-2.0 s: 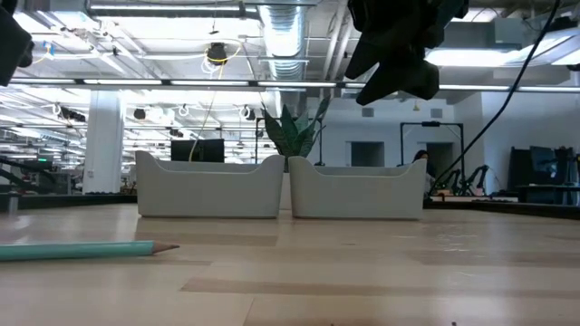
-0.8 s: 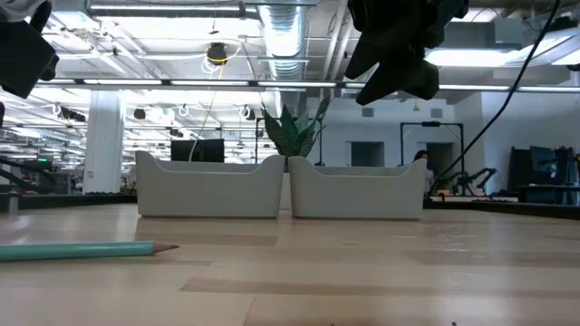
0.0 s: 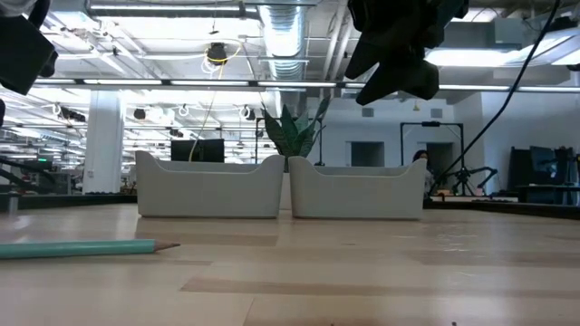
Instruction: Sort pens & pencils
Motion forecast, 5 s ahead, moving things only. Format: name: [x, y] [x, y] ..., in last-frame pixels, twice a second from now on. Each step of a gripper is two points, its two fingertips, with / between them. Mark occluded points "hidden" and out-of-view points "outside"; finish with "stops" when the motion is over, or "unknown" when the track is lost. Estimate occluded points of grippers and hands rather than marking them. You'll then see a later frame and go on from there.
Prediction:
teal pencil: [72, 248] [98, 184] [124, 120] [189, 108] [205, 121] [215, 135] [214, 159] hidden hidden hidden hidden
robot's left gripper: outside outside [44, 121]/[43, 121] [144, 103]/[143, 104] [187, 122]/[186, 122] [185, 129]/[184, 129] [182, 152]/[181, 152] [175, 169]/[173, 169] [176, 169]/[173, 169] [168, 170]/[165, 170] [173, 172]/[171, 171]
robot's right gripper: [348, 77]/[359, 104] [348, 77]/[359, 104] [349, 77]/[359, 104] [365, 93]/[375, 116] [358, 98]/[369, 120] [346, 109]/[360, 127] stops

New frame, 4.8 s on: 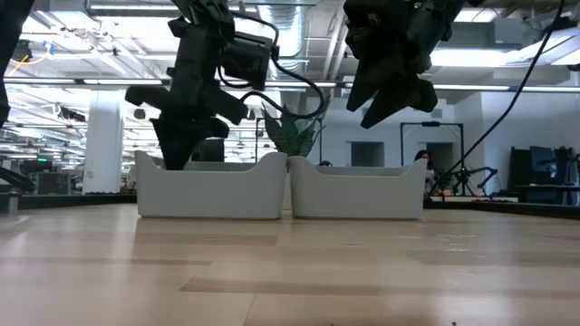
robot's left gripper: [171, 171]/[168, 170] [172, 171]/[169, 170] [202, 122]/[197, 120] [225, 15]/[226, 13] outside outside outside [128, 21]/[133, 18] [138, 64]/[143, 62] [149, 92]/[154, 90] [150, 101]/[155, 99]
robot's right gripper: [349, 109]/[363, 127] [349, 109]/[363, 127] [334, 72]/[346, 94] [302, 13]/[310, 31] outside outside outside outside/[433, 4] [445, 9]/[444, 21] [455, 29]/[452, 42] [446, 55]/[444, 69]

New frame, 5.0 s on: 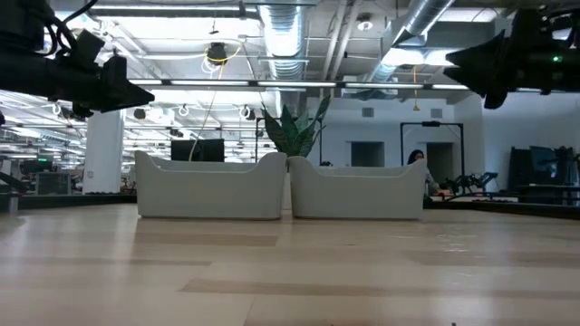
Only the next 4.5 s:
robot's left gripper: [150, 101]/[155, 99] [151, 116]/[157, 114] [152, 121]/[157, 119] [150, 104]/[155, 101] stops
robot's right gripper: [446, 55]/[444, 69] [440, 91]/[442, 104] [440, 92]/[442, 105] stops

